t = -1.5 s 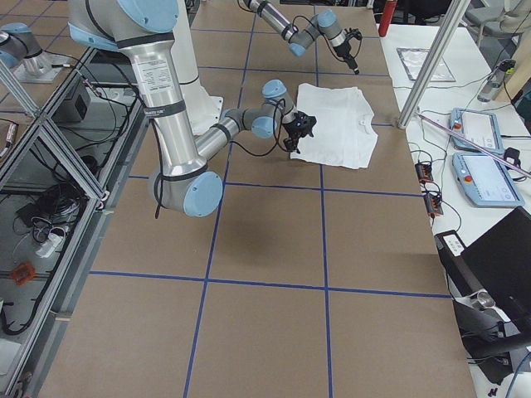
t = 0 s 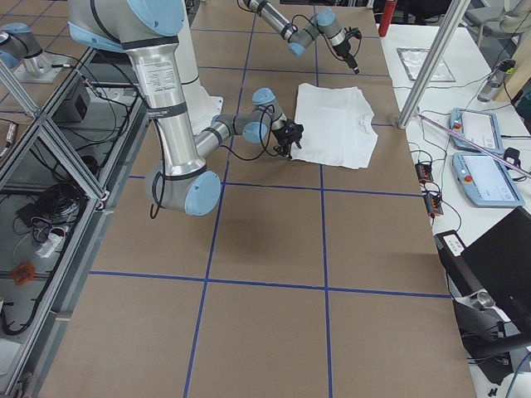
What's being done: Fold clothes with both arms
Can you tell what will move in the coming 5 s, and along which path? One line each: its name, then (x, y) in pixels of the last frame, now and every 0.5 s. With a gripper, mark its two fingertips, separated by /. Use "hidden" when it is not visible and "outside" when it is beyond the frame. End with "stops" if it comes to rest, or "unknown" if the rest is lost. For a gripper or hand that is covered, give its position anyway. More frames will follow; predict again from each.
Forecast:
white shirt: (334, 126) (334, 126) (334, 126) (334, 126) (334, 126) (334, 125) (312, 133) (281, 139) (268, 142) stops
robot's left gripper: (352, 68)/(357, 74) (352, 68)/(357, 74) (352, 68)/(357, 74) (352, 68)/(357, 74) (352, 68)/(357, 73) (352, 68)/(357, 73) (345, 66)/(348, 69) (317, 65)/(319, 64) (299, 74)/(301, 73) (286, 81)/(291, 82) (274, 89)/(278, 95)
robot's right gripper: (299, 148)/(291, 158) (298, 146)/(288, 157) (297, 148)/(288, 158) (297, 151)/(288, 161) (297, 153)/(291, 160) (294, 153)/(293, 153) (264, 146)/(264, 146) (219, 141)/(219, 141) (202, 135)/(197, 141) (227, 118)/(214, 132) (260, 110)/(247, 125)

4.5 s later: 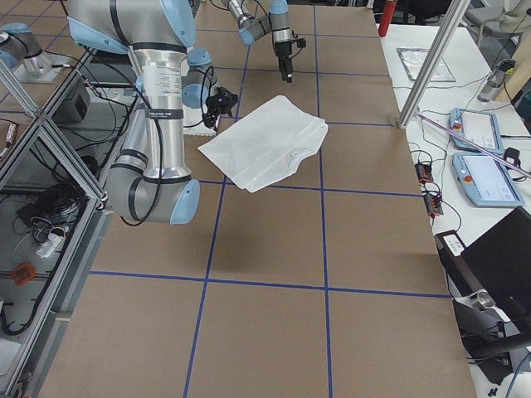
white shirt: (266, 142) (266, 142) (266, 142) (266, 142) (272, 137) (279, 131) (286, 125) (306, 120) stops
robot's left gripper: (286, 81)/(290, 83) (274, 90)/(278, 95) (272, 95)/(275, 100) (272, 97)/(276, 102) (273, 99)/(275, 103) (280, 99)/(280, 99) (306, 84)/(307, 84) (343, 87)/(344, 87) (351, 83)/(354, 87) (351, 78)/(354, 82) (348, 75)/(351, 79)
robot's right gripper: (228, 118)/(215, 131) (261, 110)/(247, 125) (268, 112)/(255, 127) (269, 113)/(256, 127) (270, 113)/(256, 127) (271, 113)/(258, 127) (273, 113)/(260, 128) (277, 113)/(263, 128) (274, 110)/(262, 124) (265, 112)/(253, 126) (263, 121)/(251, 134)

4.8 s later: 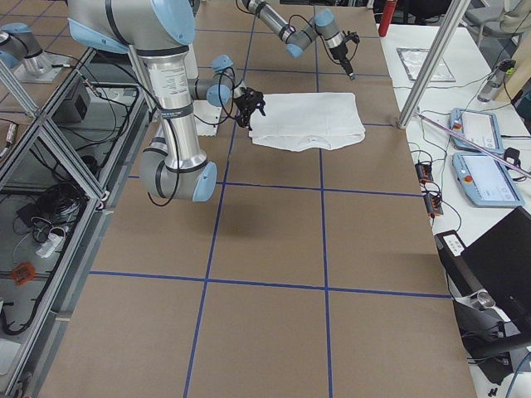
robot's left gripper: (350, 76)/(353, 80) (346, 75)/(349, 79) (344, 76)/(347, 80) (343, 76)/(346, 80) (343, 76)/(345, 79) (342, 75)/(344, 79) (341, 75)/(343, 79) stops
robot's right gripper: (264, 117)/(252, 131) (260, 123)/(249, 135) (259, 129)/(249, 139) (259, 132)/(249, 141) (259, 133)/(250, 141) (258, 134)/(251, 141) (260, 132)/(251, 140) (261, 132)/(252, 142) (261, 134)/(253, 143) (260, 136)/(255, 141) (258, 135)/(257, 136)

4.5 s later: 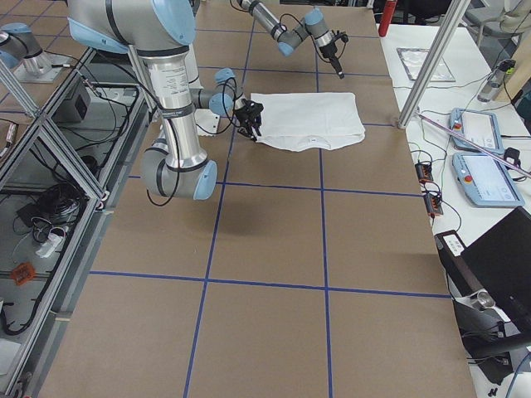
white shirt: (306, 120) (306, 120) (306, 120) (305, 119) (304, 119) (304, 119) (304, 119) (304, 119) (301, 119) (297, 118) (292, 117)
robot's left gripper: (340, 75)/(342, 78) (337, 73)/(340, 77) (319, 74)/(322, 75) (277, 78)/(281, 76) (260, 85)/(265, 86) (255, 88)/(260, 90) (250, 91)/(256, 93) (251, 93)/(254, 95) (252, 92)/(252, 92) (241, 81)/(241, 81) (242, 72)/(243, 72)
robot's right gripper: (260, 136)/(255, 141) (258, 135)/(257, 136) (258, 132)/(257, 133) (254, 128)/(252, 129) (252, 128)/(251, 129) (252, 128)/(250, 130) (252, 128)/(251, 130) (252, 128)/(251, 129) (251, 127)/(250, 128) (240, 120)/(239, 122) (241, 108)/(240, 109)

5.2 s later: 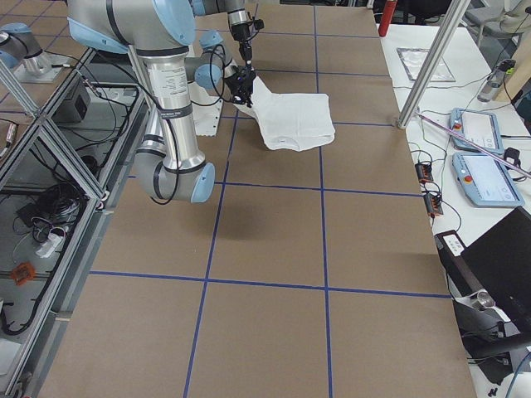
white shirt: (290, 117) (294, 119) (299, 121) (304, 122) (309, 121) stops
robot's left gripper: (249, 71)/(250, 71) (273, 73)/(273, 73) (293, 79)/(293, 79) (307, 84)/(307, 84) (314, 85)/(314, 85) (327, 81)/(328, 82) (330, 69)/(334, 73) (331, 44)/(330, 50) (327, 6)/(323, 13) outside outside
robot's right gripper: (250, 106)/(249, 107) (272, 110)/(271, 111) (295, 120)/(294, 121) (314, 124)/(313, 125) (326, 124)/(326, 126) (340, 122)/(337, 129) (351, 129)/(344, 144) (346, 163)/(345, 181) (342, 210)/(344, 235) (323, 241)/(325, 270) (317, 241)/(319, 270)

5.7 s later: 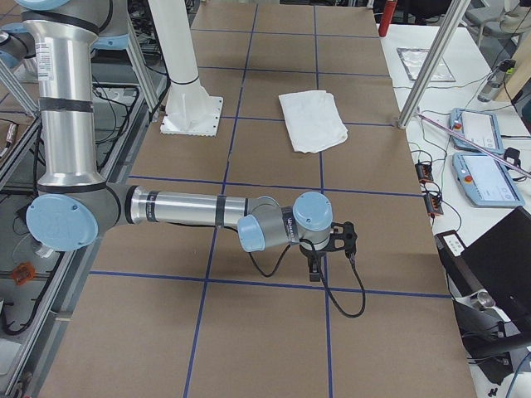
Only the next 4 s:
robot's right gripper: (313, 247)/(314, 275) (300, 267)/(308, 295) (298, 267)/(306, 295) (299, 261)/(307, 289) (295, 262)/(303, 290) (293, 256)/(301, 284) (290, 245)/(295, 273) (286, 246)/(290, 275) (283, 247)/(287, 276)

